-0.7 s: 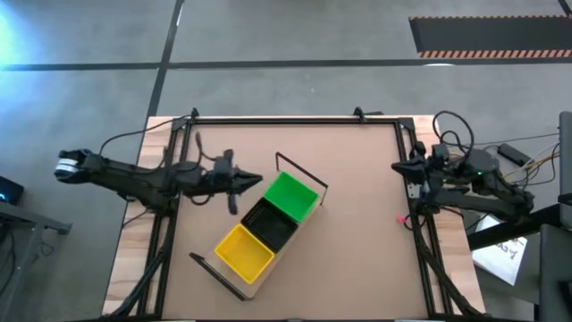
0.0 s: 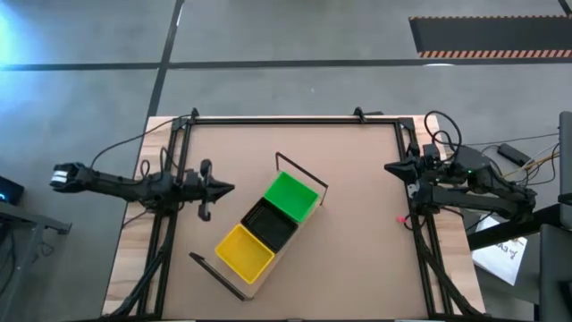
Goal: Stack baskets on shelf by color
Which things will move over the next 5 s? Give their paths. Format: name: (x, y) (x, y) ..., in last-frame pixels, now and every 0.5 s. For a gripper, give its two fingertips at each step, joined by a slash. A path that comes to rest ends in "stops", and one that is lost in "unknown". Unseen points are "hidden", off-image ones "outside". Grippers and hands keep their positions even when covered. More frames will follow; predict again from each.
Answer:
robot's left gripper: (234, 186)/(234, 186) (230, 194)/(230, 194) (227, 198)/(227, 198) stops
robot's right gripper: (375, 168)/(375, 168) (375, 168)/(375, 168) (375, 168)/(375, 168) (375, 168)/(375, 168) (377, 172)/(377, 172) (382, 176)/(382, 176) (366, 178)/(366, 178) (361, 190)/(361, 190) (362, 201)/(362, 201) stops

